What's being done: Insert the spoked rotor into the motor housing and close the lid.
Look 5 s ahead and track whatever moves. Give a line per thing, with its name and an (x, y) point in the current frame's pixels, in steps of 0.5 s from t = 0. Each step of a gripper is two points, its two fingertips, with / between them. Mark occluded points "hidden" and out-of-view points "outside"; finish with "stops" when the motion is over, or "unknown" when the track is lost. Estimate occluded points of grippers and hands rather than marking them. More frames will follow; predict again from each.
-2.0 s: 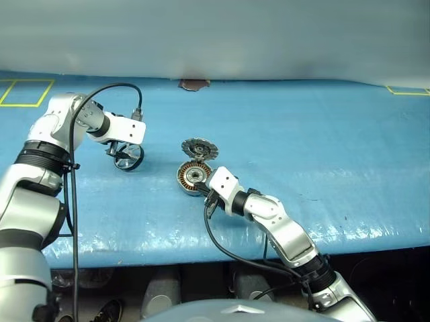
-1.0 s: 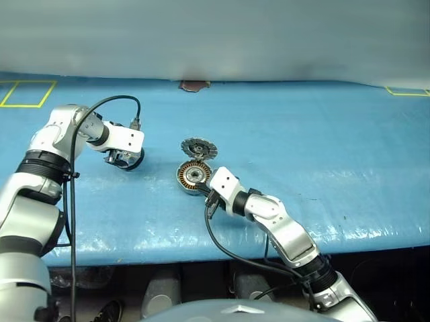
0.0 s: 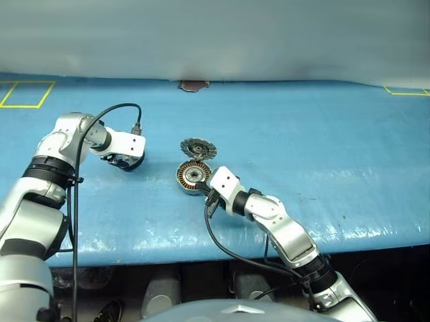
spoked rotor: (130, 156) (130, 156) (140, 152) (152, 157) (163, 165) (176, 168) (185, 169) (192, 169) (195, 171) (202, 181) (205, 184)
left gripper: (126, 162)/(133, 147) (127, 160)/(132, 148) (139, 156)/(141, 144) (150, 163)/(152, 150) (159, 171)/(162, 158) (172, 174)/(175, 161) (181, 174)/(184, 161) (189, 174)/(190, 161) (189, 176)/(192, 160) (192, 172)/(192, 151) (193, 168)/(191, 146)
right gripper: (196, 184)/(198, 182) (196, 184)/(198, 182) (199, 185)/(202, 182) (207, 182)/(210, 179) (212, 179)/(214, 177) (217, 178)/(219, 176) (220, 179)/(222, 177) stops

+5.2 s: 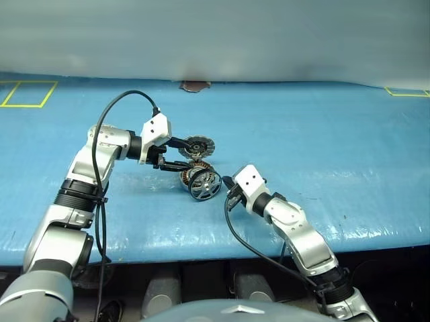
left gripper: (193, 167)/(191, 145) (193, 168)/(191, 147) (189, 174)/(187, 152) (186, 180)/(183, 157) (188, 185)/(184, 163) (189, 188)/(185, 166) stops
right gripper: (222, 178)/(224, 176) (232, 171)/(234, 169) (232, 171)/(235, 169) (223, 177)/(226, 174) (206, 184)/(212, 180) (205, 189)/(214, 182) (205, 191)/(216, 182) (205, 190)/(216, 181) (205, 189)/(216, 181) stops

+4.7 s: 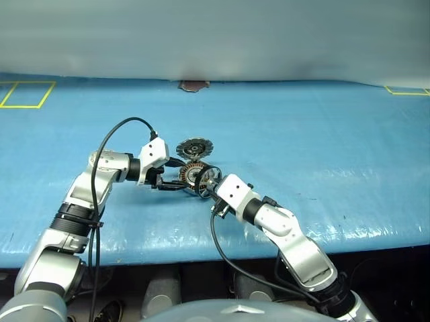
right gripper: (206, 188)/(216, 179) (207, 186)/(217, 178) (207, 187)/(217, 179) (207, 188)/(216, 180) (208, 186)/(216, 179) (210, 185)/(214, 180) (213, 183)/(216, 178) (217, 179)/(220, 175) stops

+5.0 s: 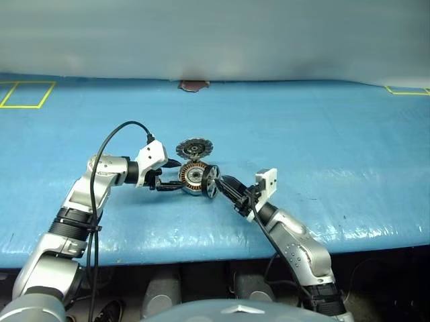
spoked rotor: (211, 181) (211, 181) (211, 180) (208, 179) (204, 178) (201, 178) (200, 174) (198, 172) (197, 171) (195, 174) (194, 175)
left gripper: (187, 184)/(182, 164) (187, 184)/(182, 164) (187, 183)/(181, 164) (184, 183)/(178, 164) (179, 183)/(171, 164) (184, 185)/(177, 165) (185, 190)/(178, 170) stops
right gripper: (214, 179)/(222, 175) (212, 182)/(218, 178) (213, 182)/(217, 179) (210, 181)/(213, 177) (206, 179)/(210, 174) (203, 179)/(206, 173) (202, 175)/(204, 169) (200, 173)/(203, 166) (198, 171)/(200, 164) (195, 173)/(201, 162) (193, 172)/(199, 164)

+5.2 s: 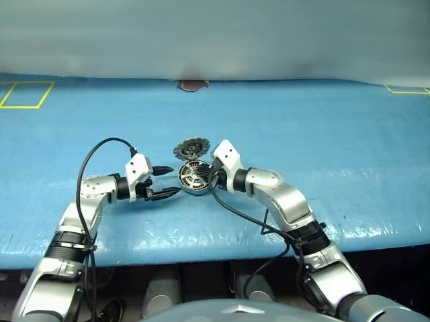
round metal lid: (191, 149) (190, 149) (189, 150) (188, 151) (187, 151) (187, 150) (187, 153) (188, 161) (190, 175) stops
left gripper: (182, 188)/(174, 170) (181, 188)/(173, 169) (183, 188)/(175, 169) (183, 189)/(175, 170) (181, 189)/(172, 170) (178, 189)/(170, 171) (176, 189)/(168, 171) (174, 188)/(165, 170) (170, 183)/(161, 166) (172, 182)/(163, 164) (176, 182)/(167, 164)
right gripper: (193, 170)/(198, 166) (191, 171)/(196, 168) (197, 169)/(200, 166) (200, 159)/(204, 157) (201, 140)/(205, 137) (202, 121)/(205, 118) (194, 126)/(197, 123) (185, 148)/(188, 145) (185, 170)/(189, 167) (186, 177)/(191, 171) (187, 178)/(198, 164)

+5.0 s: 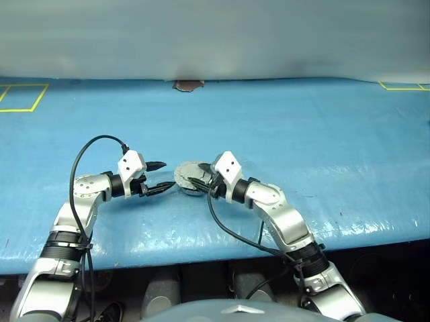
round metal lid: (191, 176) (191, 176) (192, 175) (193, 172) (194, 171) (193, 172) (193, 171) (194, 171) (195, 171) (198, 171) (200, 170)
left gripper: (176, 182)/(167, 164) (176, 182)/(167, 164) (176, 183)/(167, 164) (176, 183)/(167, 165) (176, 184)/(166, 166) (175, 185)/(166, 167) (182, 176)/(171, 162) (182, 167)/(180, 164) (184, 169)/(182, 167) stops
right gripper: (187, 178)/(198, 164) (186, 180)/(198, 165) (186, 182)/(200, 164) (187, 178)/(200, 160) (187, 177)/(199, 159) (187, 178)/(198, 159) (187, 177)/(198, 159) (186, 177)/(197, 159) (191, 171)/(205, 156) (204, 159)/(224, 150) (209, 175)/(228, 174)

